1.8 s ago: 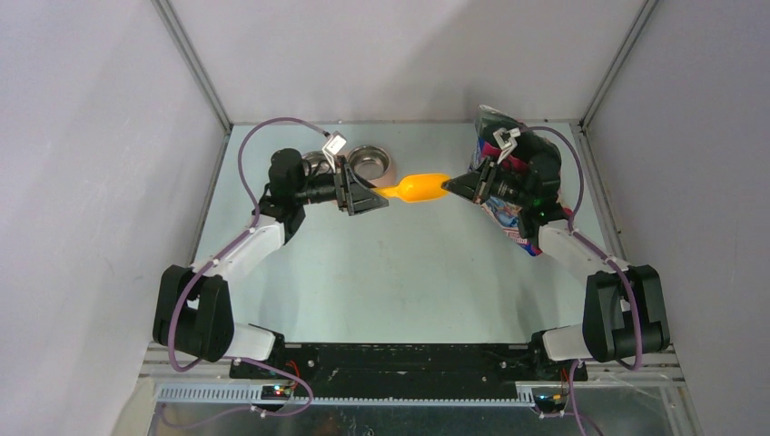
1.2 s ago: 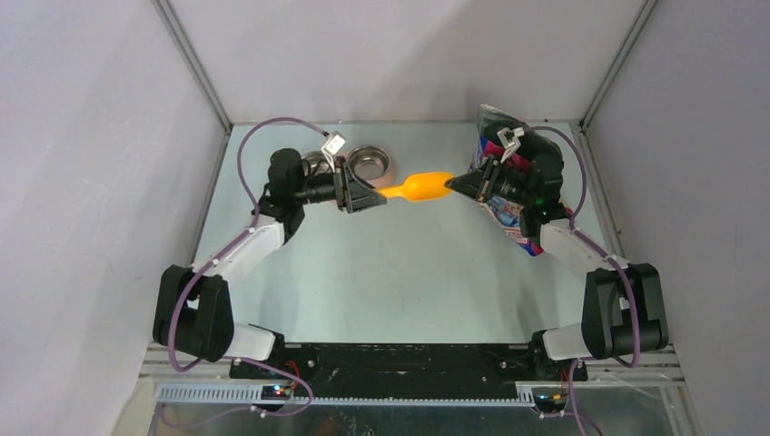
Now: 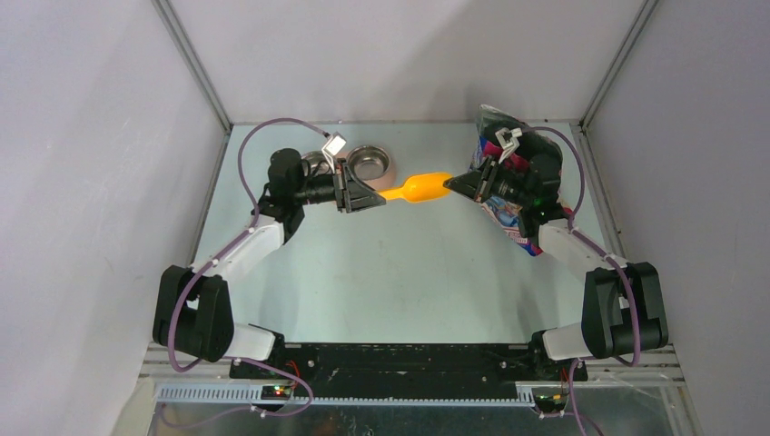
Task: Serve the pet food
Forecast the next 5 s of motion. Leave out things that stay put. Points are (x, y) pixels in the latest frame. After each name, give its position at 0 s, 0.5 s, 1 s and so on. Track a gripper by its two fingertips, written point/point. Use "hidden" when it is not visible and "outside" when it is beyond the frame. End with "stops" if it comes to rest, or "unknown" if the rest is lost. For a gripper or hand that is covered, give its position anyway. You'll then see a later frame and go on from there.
yellow plastic scoop: (413, 189) (413, 188) (413, 188) (412, 187) (410, 187) (410, 190) (366, 156) (346, 188) stops
robot's left gripper: (384, 198)/(385, 200) (384, 197)/(386, 200) (385, 197)/(386, 199) (384, 195)/(386, 198) (384, 195)/(386, 198) (386, 198)/(387, 200) (344, 169)/(347, 172) (326, 202)/(330, 205) stops
robot's right gripper: (444, 182)/(444, 182) (444, 182)/(444, 182) (444, 181)/(444, 181) (444, 181)/(444, 181) (442, 182)/(442, 182) (440, 183)/(444, 182) (456, 176)/(469, 148) (517, 125)/(554, 101) (563, 127)/(580, 130) (546, 137)/(555, 141) (531, 145)/(540, 147)

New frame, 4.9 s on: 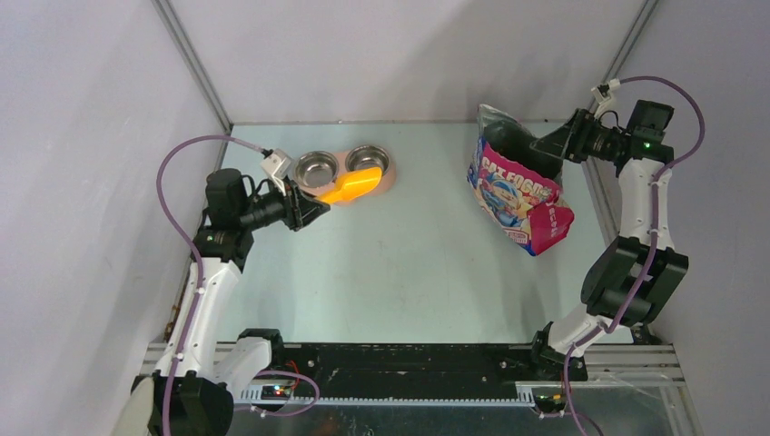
yellow plastic scoop: (345, 187) (346, 187) (347, 187) (346, 186) (357, 173) (383, 165) (406, 183) (398, 199) (402, 202) (413, 206) (419, 201)
pink pet food bag: (517, 184) (517, 183) (515, 184) (503, 191) (485, 199) (474, 203) (473, 205) (463, 211) (459, 214) (462, 216) (467, 214)
robot's left gripper: (324, 201)/(329, 205) (325, 201)/(329, 204) (325, 201)/(330, 205) (326, 201)/(330, 204) (325, 195)/(330, 198) (372, 178)/(376, 182) (389, 186)/(393, 189) (381, 205)/(386, 208) (389, 211)/(394, 212) (405, 211)/(409, 211) (419, 209)/(423, 209)
robot's right gripper: (531, 145)/(540, 147) (523, 150)/(527, 150) (522, 152)/(523, 152) (502, 167)/(502, 167) (464, 172)/(464, 172) (458, 167)/(458, 167) (464, 168)/(464, 168) (436, 186)/(436, 186) (423, 192)/(423, 192) (422, 191)/(422, 191) (430, 183)/(430, 183)

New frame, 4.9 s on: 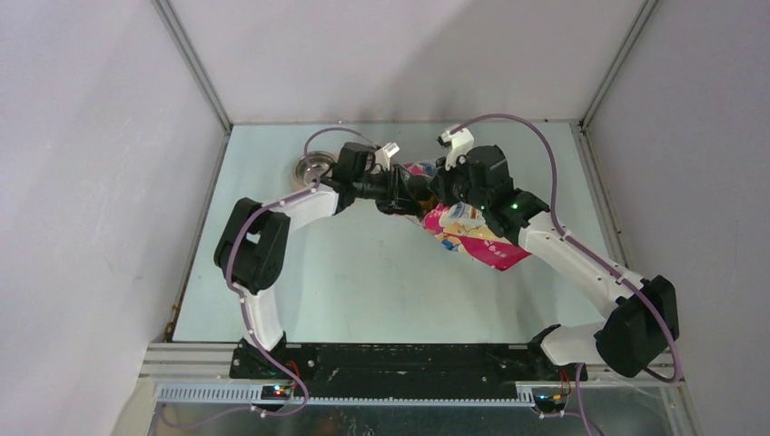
yellow plastic scoop: (419, 201) (425, 197) (427, 193) (421, 189) (415, 185) (412, 183) (410, 182) (417, 190) (420, 191) (432, 195) (449, 202)
pink pet food bag: (467, 214) (469, 210) (471, 207) (471, 207) (471, 206) (470, 206) (468, 206) (469, 208) (468, 209) (476, 211) (486, 213)
robot's left gripper: (418, 210)/(422, 209) (425, 207)/(427, 207) (408, 195)/(410, 194) (396, 187)/(397, 186) (395, 196)/(396, 194) (394, 189)/(393, 185) (396, 190)/(395, 186) (405, 201)/(405, 197) (404, 194)/(407, 191) (417, 205)/(422, 203) (441, 211)/(444, 209)
robot's right gripper: (429, 184)/(429, 184) (448, 172)/(448, 172) (460, 167)/(460, 167) (461, 166)/(461, 166) (458, 168)/(458, 168) (457, 167)/(457, 167) (448, 171)/(448, 171) (451, 171)/(451, 171) (449, 174)/(449, 174) (437, 181)/(437, 181) (454, 181)/(454, 181)

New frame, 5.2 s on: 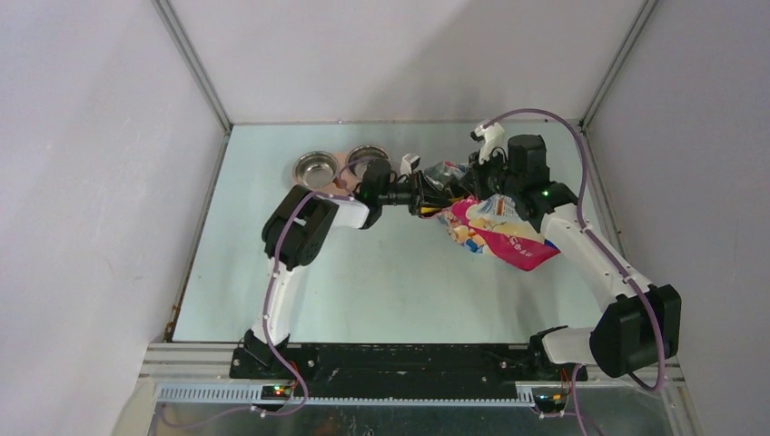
yellow plastic scoop: (457, 205) (450, 197) (440, 192) (431, 189) (426, 192) (425, 194) (426, 193) stops
robot's left gripper: (452, 210)/(453, 206) (449, 204)/(449, 200) (425, 203)/(425, 198) (409, 197)/(408, 193) (409, 200)/(409, 196) (414, 200)/(414, 196) stops
robot's right gripper: (461, 180)/(461, 180) (471, 175)/(471, 175) (474, 175)/(474, 175) (472, 177)/(472, 177) (457, 182)/(457, 182) (444, 191)/(444, 191) (449, 190)/(449, 190) (466, 178)/(466, 178) (454, 183)/(454, 183) (446, 189)/(446, 189) (467, 176)/(467, 176)

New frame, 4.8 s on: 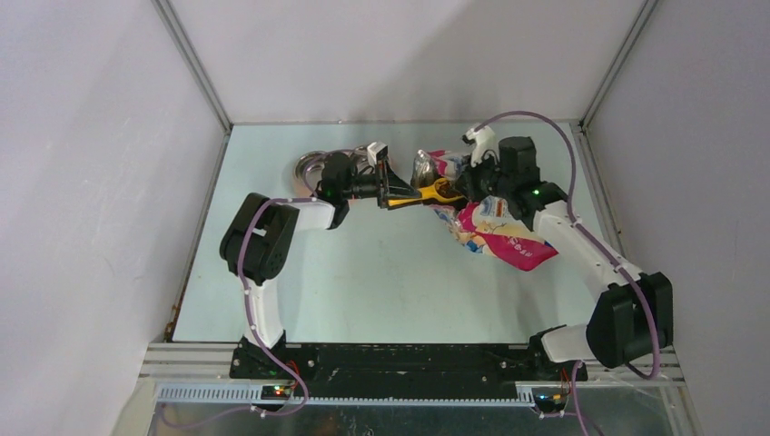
yellow plastic scoop: (431, 194) (432, 191) (433, 192) (436, 195) (438, 185) (433, 181) (427, 178) (418, 174) (402, 167) (382, 158) (357, 157)
robot's left gripper: (422, 199)/(422, 196) (417, 197)/(418, 194) (420, 198)/(420, 195) (424, 205)/(425, 202) (419, 190)/(419, 187) (414, 193)/(413, 189) (404, 187)/(404, 183) (393, 184)/(393, 180) (381, 177)/(380, 174) (362, 172)/(361, 169) (337, 173)/(336, 169)
robot's right gripper: (454, 184)/(454, 184) (470, 175)/(470, 175) (456, 183)/(456, 183) (455, 183)/(455, 183) (471, 175)/(471, 175) (473, 174)/(473, 174) (477, 172)/(477, 172) (485, 168)/(485, 168) (491, 166)/(491, 166) stops

